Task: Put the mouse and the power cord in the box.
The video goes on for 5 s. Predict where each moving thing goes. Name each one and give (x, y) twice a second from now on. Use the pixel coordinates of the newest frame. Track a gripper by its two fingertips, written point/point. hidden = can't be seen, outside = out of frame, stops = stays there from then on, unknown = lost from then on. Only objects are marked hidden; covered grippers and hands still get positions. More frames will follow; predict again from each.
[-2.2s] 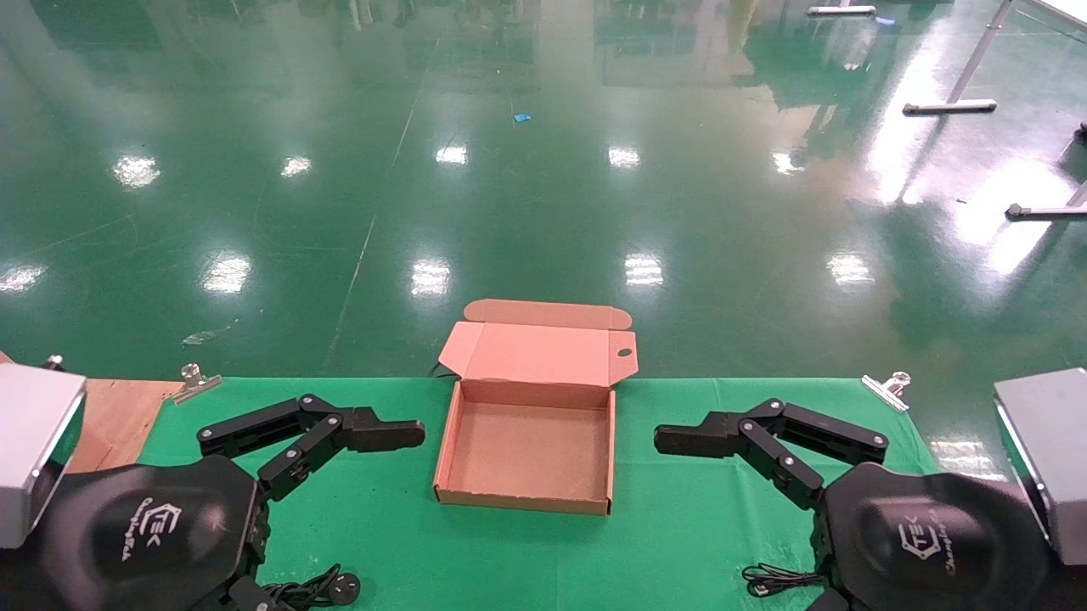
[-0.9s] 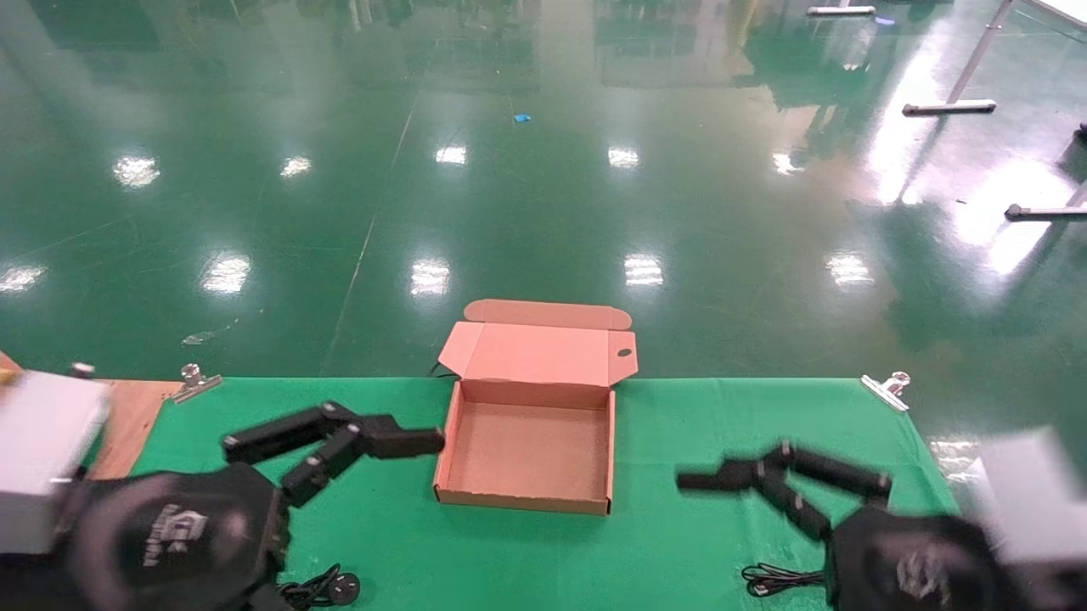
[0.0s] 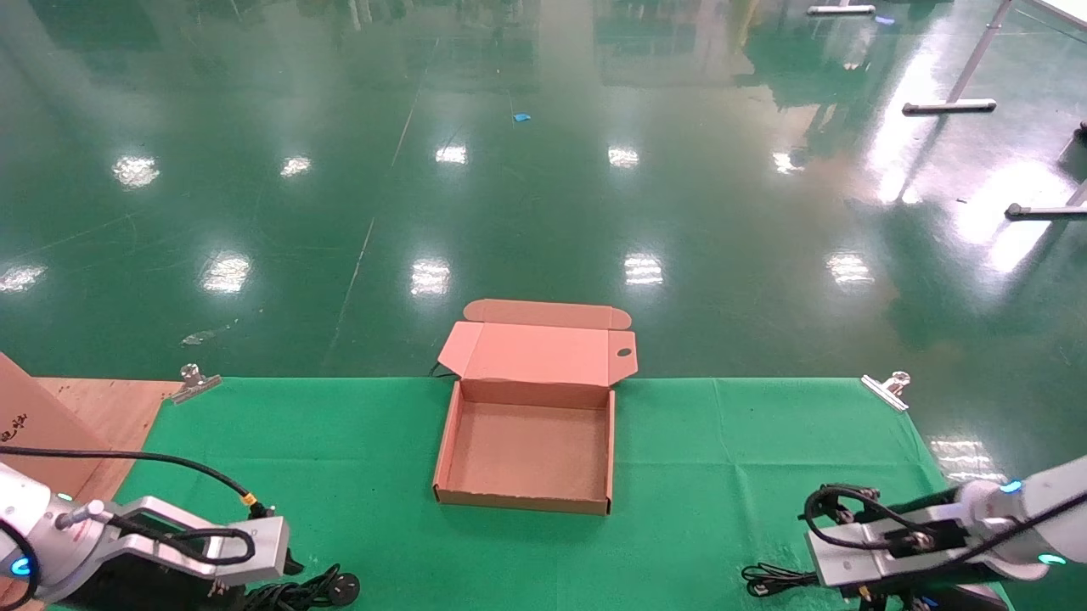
black bundled power cord: (292, 594) (292, 594) (292, 594) (292, 594) (296, 596) (300, 591) (315, 532) (377, 410) (504, 302) (455, 367) (486, 381)
black wired mouse: (953, 596) (953, 596) (953, 596) (938, 597) (938, 598) (933, 598) (873, 566) (716, 457) (603, 365) (645, 409) (655, 424)
robot's left gripper: outside/(309, 568) outside/(270, 568) outside/(280, 563) outside/(274, 569) outside/(283, 592) outside/(287, 601) (301, 546)/(304, 530) (367, 407)/(371, 392) (454, 329)/(459, 313) (458, 348)/(461, 334) (536, 382)/(537, 370)
robot's right gripper: outside/(799, 545) (820, 593)/(800, 523) (814, 588)/(799, 521) (806, 598)/(793, 538) (808, 597)/(800, 562) (802, 592)/(800, 581) (795, 553)/(794, 549) (726, 416)/(725, 412) (622, 338)/(622, 334) (618, 352)/(617, 348) (634, 365)/(634, 361)

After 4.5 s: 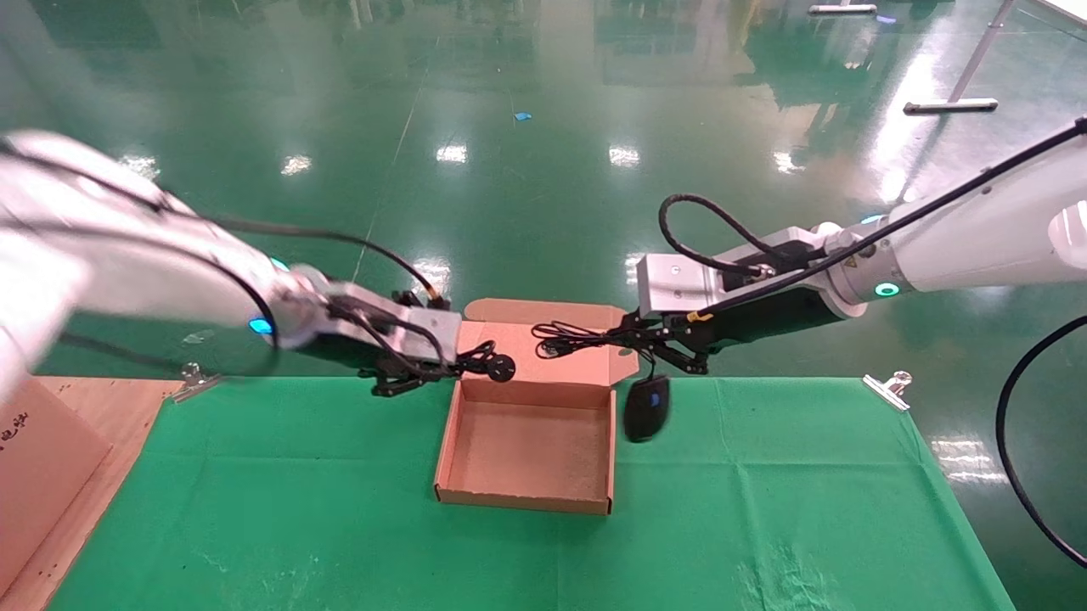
black bundled power cord: (455, 367) (486, 381) (516, 396) (540, 415) (539, 434) stops
black wired mouse: (645, 409) (655, 424) (664, 439) (669, 448) (637, 431) (575, 434) (539, 455) (529, 452) stops
robot's left gripper: (458, 348)/(461, 334) (536, 382)/(537, 370) (527, 415)/(528, 403) (532, 417)/(533, 402) (537, 405)/(532, 373) (436, 422)/(422, 366) (359, 428)/(339, 364) (353, 430)/(333, 366) (353, 428)/(334, 365) (374, 429)/(353, 364) (410, 434)/(386, 362)
robot's right gripper: (618, 352)/(617, 348) (634, 365)/(634, 361) (650, 385)/(650, 381) (651, 395)/(650, 391) (616, 391)/(615, 387) (552, 395)/(552, 391) (500, 421)/(500, 418) (523, 452)/(523, 449) (528, 457)/(528, 449) (520, 485)/(524, 454) (512, 514)/(530, 454)

